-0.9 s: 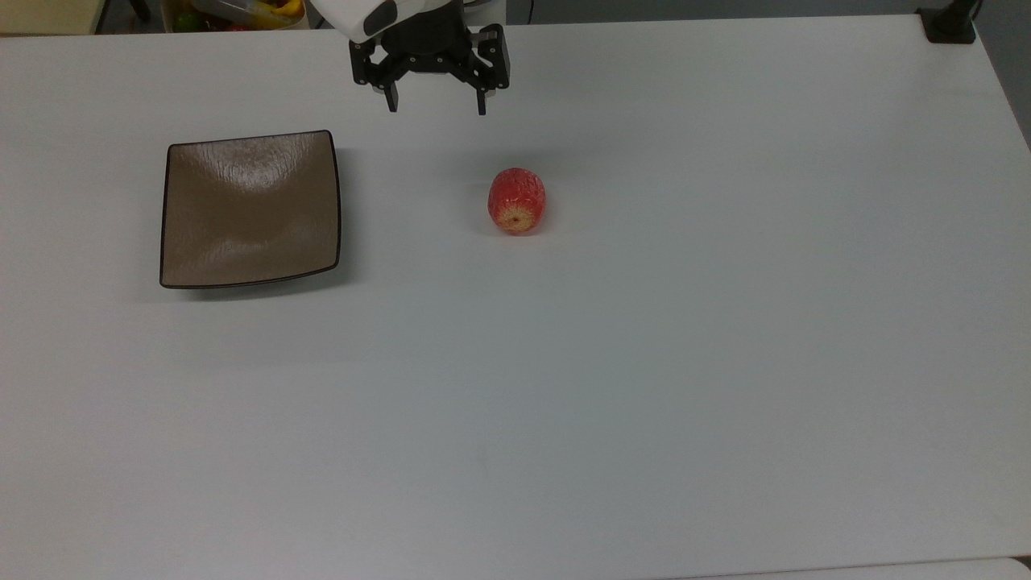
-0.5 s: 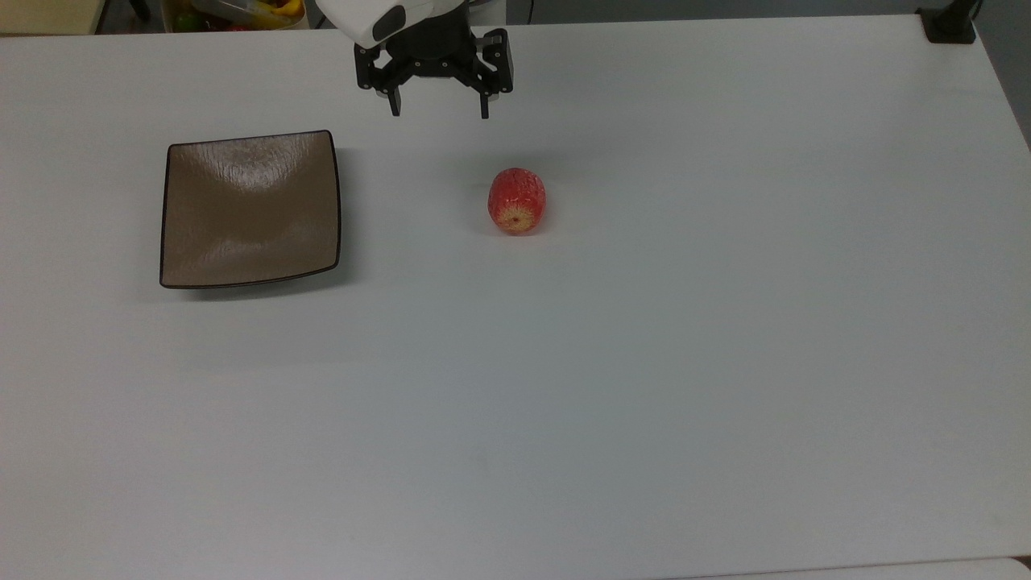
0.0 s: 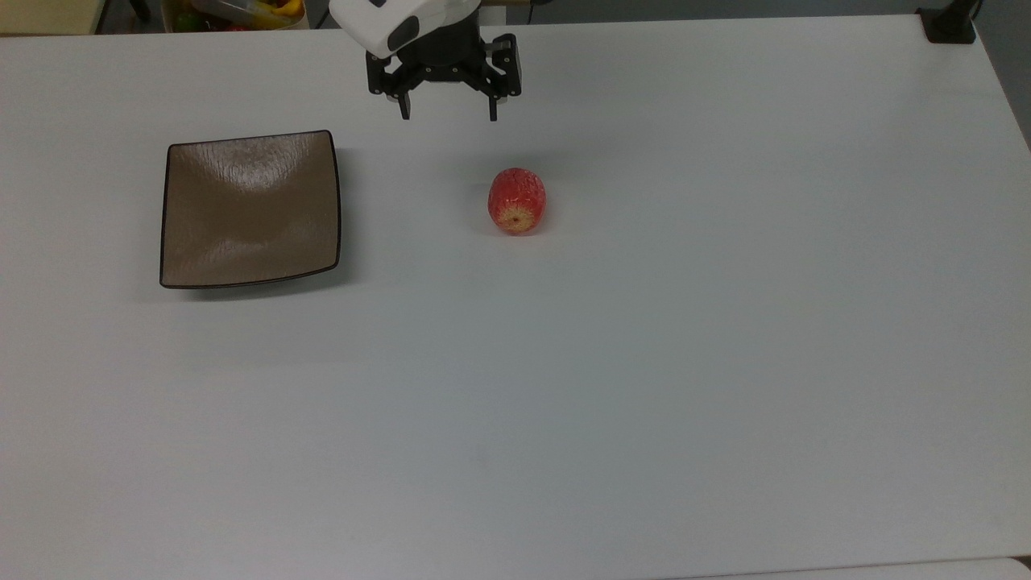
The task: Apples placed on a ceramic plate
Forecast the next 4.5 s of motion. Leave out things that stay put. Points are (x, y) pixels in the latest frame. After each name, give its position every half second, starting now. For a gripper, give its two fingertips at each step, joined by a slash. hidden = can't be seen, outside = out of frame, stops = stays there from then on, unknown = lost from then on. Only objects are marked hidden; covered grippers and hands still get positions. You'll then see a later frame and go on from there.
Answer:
red apple: (517, 201) (517, 201) (516, 202) (508, 203) (488, 193) (385, 174) (311, 175) (288, 202) (263, 218) (261, 219)
gripper: (412, 113)/(491, 114) (462, 153)/(534, 148) (478, 187)/(545, 181) (490, 200)/(538, 196) (471, 193)/(522, 191) (356, 162)/(411, 169) (285, 162)/(337, 172) (265, 186)/(327, 199) (253, 179)/(326, 194) (273, 114)/(351, 128)

